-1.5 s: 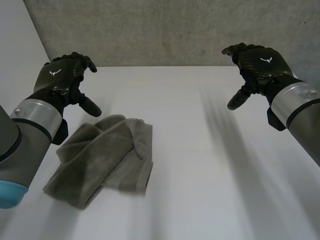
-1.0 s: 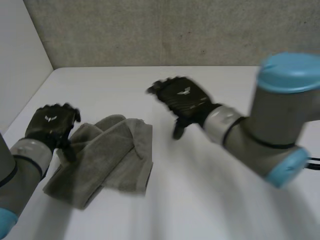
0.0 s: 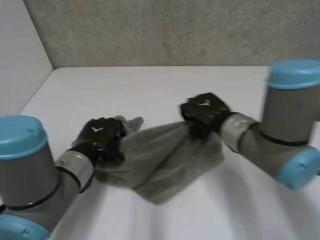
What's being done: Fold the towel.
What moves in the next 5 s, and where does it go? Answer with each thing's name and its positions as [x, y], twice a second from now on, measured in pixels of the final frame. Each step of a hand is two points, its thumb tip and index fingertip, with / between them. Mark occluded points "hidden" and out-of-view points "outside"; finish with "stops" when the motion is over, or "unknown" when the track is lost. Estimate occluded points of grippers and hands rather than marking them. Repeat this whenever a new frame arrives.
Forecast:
gray towel: [153, 157] [153, 162] [153, 166] [155, 164] [169, 115] [162, 95] [162, 138] [162, 131] [155, 118] [157, 111] [158, 120]
left robot hand: [120, 159]/[123, 137] [115, 179]/[121, 149] [110, 199]/[119, 161] [105, 206]/[114, 189] [91, 95]/[97, 80] [90, 101]/[95, 93] [97, 162]/[103, 151] [92, 155]/[97, 144] [67, 83]/[74, 69] [80, 110]/[86, 98] [87, 139]/[93, 129]
right robot hand: [194, 136]/[186, 121] [199, 139]/[187, 126] [203, 143]/[188, 130] [210, 142]/[198, 129] [215, 77]/[202, 62] [224, 111]/[207, 96] [230, 159]/[206, 122] [244, 148]/[232, 135] [253, 83]/[243, 71] [243, 103]/[233, 91] [241, 133]/[231, 120]

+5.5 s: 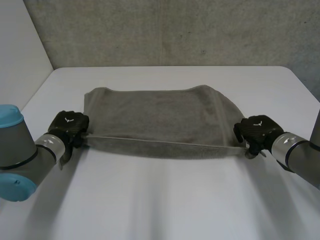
gray towel: [161, 122] [160, 116] [166, 140] [164, 141] [161, 142] [160, 143] [161, 142] [164, 137] [165, 125] [162, 133] [162, 133]
left robot hand: [80, 145]/[85, 134] [74, 129]/[80, 116] [83, 128]/[90, 118] [81, 140]/[89, 125] [79, 151]/[88, 132] [78, 155]/[88, 136] [78, 150]/[87, 137] [75, 133]/[82, 123] [74, 118]/[79, 107] [70, 125]/[74, 99] [85, 141]/[89, 110]
right robot hand: [249, 155]/[240, 142] [273, 121]/[263, 109] [271, 106]/[263, 94] [261, 112]/[252, 102] [252, 119]/[242, 109] [246, 123]/[236, 113] [247, 123]/[236, 112] [248, 112]/[237, 99] [250, 101]/[242, 86] [246, 115]/[235, 79] [259, 150]/[246, 127]

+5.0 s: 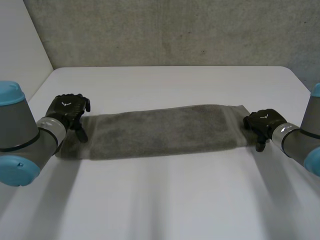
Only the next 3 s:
gray towel: [162, 133] [208, 136] [192, 139] [187, 140] [187, 141] [175, 143] [165, 145]
left robot hand: [85, 141]/[89, 110] [83, 140]/[86, 109] [82, 142]/[85, 111] [84, 143]/[87, 112] [86, 145]/[89, 113] [102, 126]/[105, 92] [115, 110]/[117, 74]
right robot hand: [259, 150]/[246, 127] [296, 132]/[306, 114] [181, 147]/[171, 127] [190, 153]/[176, 132] [239, 155]/[228, 134] [211, 154]/[193, 124] [188, 153]/[166, 116]

